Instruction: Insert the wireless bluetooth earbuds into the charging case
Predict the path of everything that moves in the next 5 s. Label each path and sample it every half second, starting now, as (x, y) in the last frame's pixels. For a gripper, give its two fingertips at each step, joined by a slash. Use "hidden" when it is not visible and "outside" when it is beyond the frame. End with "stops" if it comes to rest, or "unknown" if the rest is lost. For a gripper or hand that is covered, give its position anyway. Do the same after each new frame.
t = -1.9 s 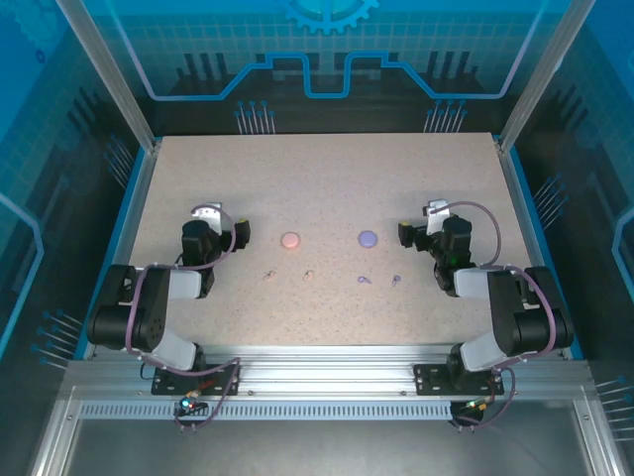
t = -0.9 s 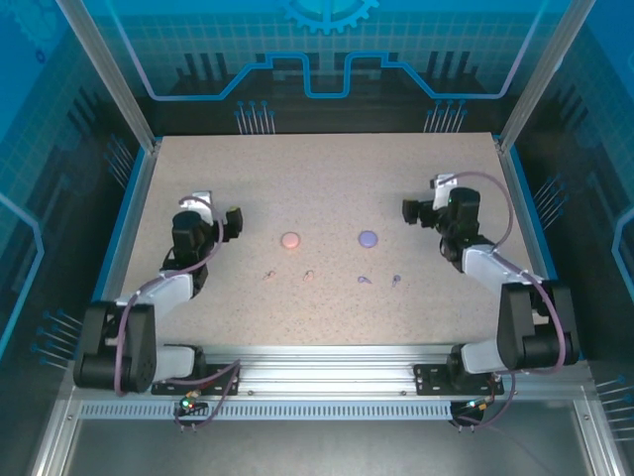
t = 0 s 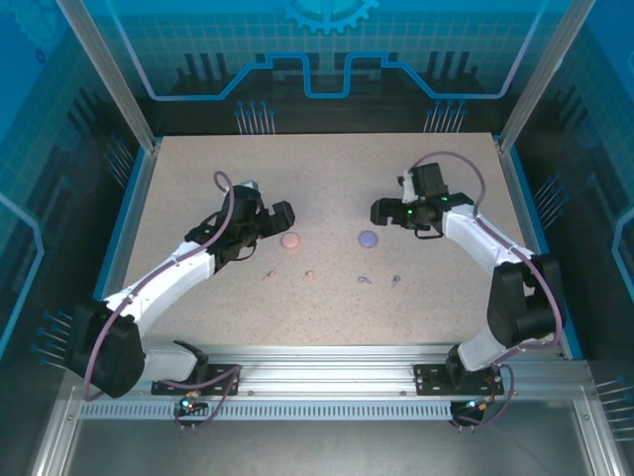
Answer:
robot's left gripper: (255, 223)/(286, 212) (267, 231)/(298, 219) (274, 228)/(305, 217) (280, 226)/(311, 215) (281, 226)/(311, 214) (283, 225)/(313, 214) stops
robot's right gripper: (376, 215)/(405, 218) (359, 229)/(392, 225) (359, 240)/(384, 236) (357, 237)/(381, 233) (356, 238)/(379, 234) (356, 239)/(378, 235) (357, 240)/(379, 237) (359, 244)/(380, 240) (359, 244)/(380, 240) (358, 237)/(378, 233) (357, 237)/(378, 234)

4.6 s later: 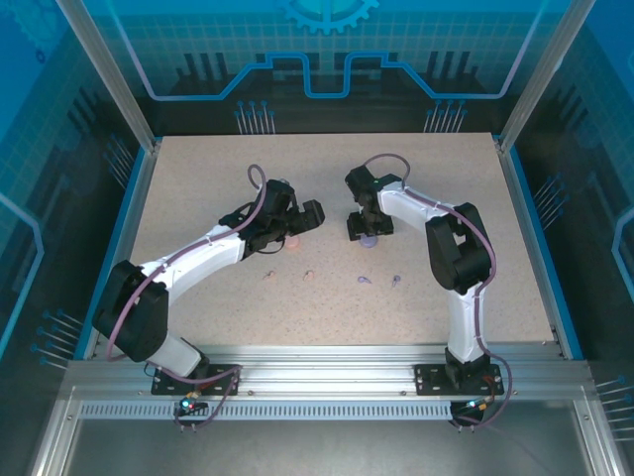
purple charging case: (369, 239) (369, 239) (369, 239) (369, 239) (360, 239) (355, 234) (354, 225) (354, 218) stops
robot's left gripper: (287, 225)/(317, 214) (287, 225)/(317, 214) (287, 225)/(317, 214) (287, 225)/(317, 214) (294, 234)/(321, 224) (307, 232)/(332, 225) (323, 237)/(343, 232) (334, 235)/(352, 230) (340, 228)/(355, 222) (342, 224)/(355, 219) (347, 220)/(356, 217)
robot's right gripper: (358, 237)/(378, 233) (358, 237)/(378, 234) (359, 240)/(378, 237) (360, 240)/(375, 238) (352, 240)/(366, 240) (346, 229)/(359, 234) (351, 221)/(362, 230) (347, 212)/(357, 223) stops

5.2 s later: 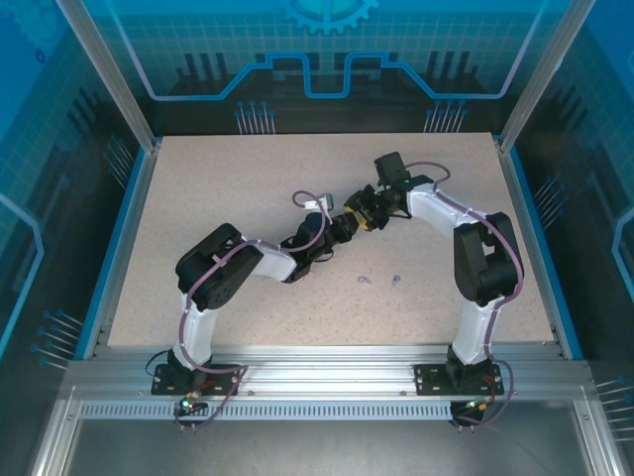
purple charging case: (355, 218) hidden hidden hidden (340, 224) stops
robot's left gripper: (350, 219)/(354, 217) (345, 230)/(350, 228) (331, 224)/(335, 223) (339, 228)/(341, 227) (339, 228)/(341, 227) (340, 229)/(342, 228) (338, 225)/(341, 225) (339, 222)/(343, 223) stops
robot's right gripper: (347, 211)/(356, 221) (356, 178)/(371, 198) (366, 215)/(381, 227) (353, 226)/(366, 230) (345, 224)/(358, 226) (355, 227)/(368, 231) (359, 218)/(373, 229) (342, 189)/(355, 212) (333, 202)/(347, 223) (333, 207)/(343, 222) (334, 208)/(342, 220)

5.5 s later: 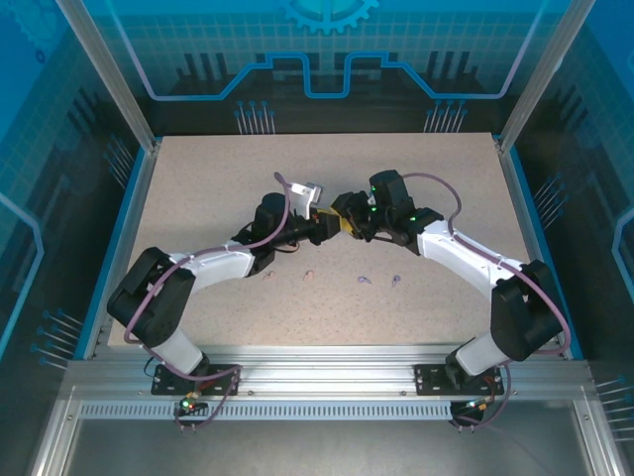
purple charging case: (339, 222) (340, 222) (342, 221) (345, 219) (348, 210) (344, 218) (345, 231) stops
robot's left gripper: (338, 217)/(344, 219) (336, 217)/(344, 220) (340, 217)/(344, 219) (341, 215)/(345, 217) (344, 214)/(347, 215) (339, 222)/(342, 223) (340, 234)/(343, 235) stops
robot's right gripper: (334, 208)/(342, 220) (336, 206)/(344, 218) (338, 206)/(346, 218) (340, 205)/(347, 217) (354, 185)/(368, 211) (377, 207)/(395, 219) (350, 236)/(368, 238) (350, 233)/(367, 234) (359, 235)/(374, 238) (356, 234)/(364, 235) (351, 232)/(357, 233)

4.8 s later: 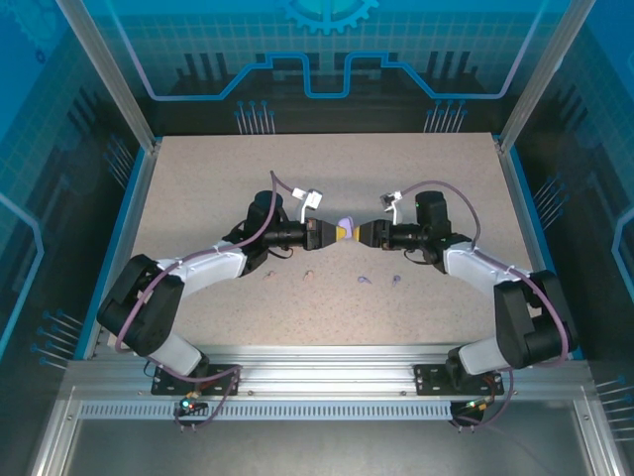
purple charging case: (345, 228) (346, 229) (346, 226) (349, 213) (349, 214) (344, 223) (336, 228) (336, 227) stops
robot's left gripper: (341, 232)/(344, 233) (342, 233)/(344, 234) (335, 235)/(347, 237) (313, 212)/(332, 215) (327, 215)/(343, 217) (327, 231)/(339, 234) (328, 232)/(336, 236) (331, 234)/(335, 236) (334, 233)/(339, 234) (337, 230)/(340, 230) (338, 228)/(340, 229)
robot's right gripper: (353, 233)/(360, 234) (350, 232)/(353, 232) (352, 229)/(352, 229) (359, 211)/(359, 211) (361, 217)/(361, 217) (350, 219)/(350, 219) (342, 226)/(342, 226) (344, 226)/(344, 226) (348, 222)/(348, 222) stops

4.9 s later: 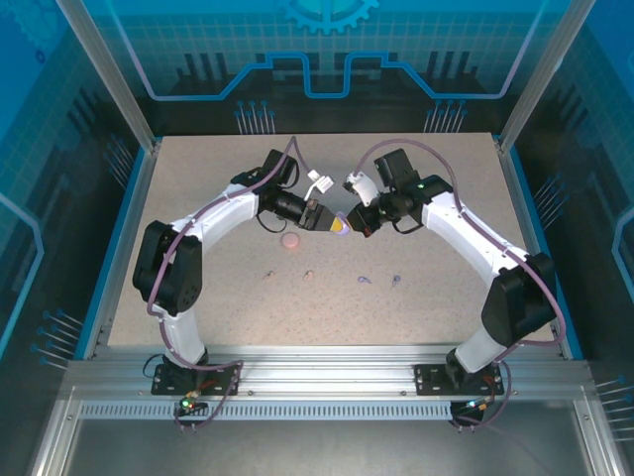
purple charging case: (341, 224) (340, 232) (332, 218) (328, 206) (321, 197) (314, 194) stops
robot's left gripper: (338, 229)/(340, 229) (336, 237)/(338, 237) (327, 230)/(330, 232) (326, 212)/(330, 216) (319, 204)/(324, 209) (312, 198)/(317, 202) stops
robot's right gripper: (349, 222)/(349, 222) (352, 217)/(358, 213) (370, 217)/(384, 213) (365, 274)/(380, 272) (356, 277)/(372, 273) (352, 285)/(368, 281) (356, 281)/(369, 278) (358, 285)/(370, 282) (358, 283)/(368, 280) (359, 283)/(366, 280) (362, 276)/(364, 276)

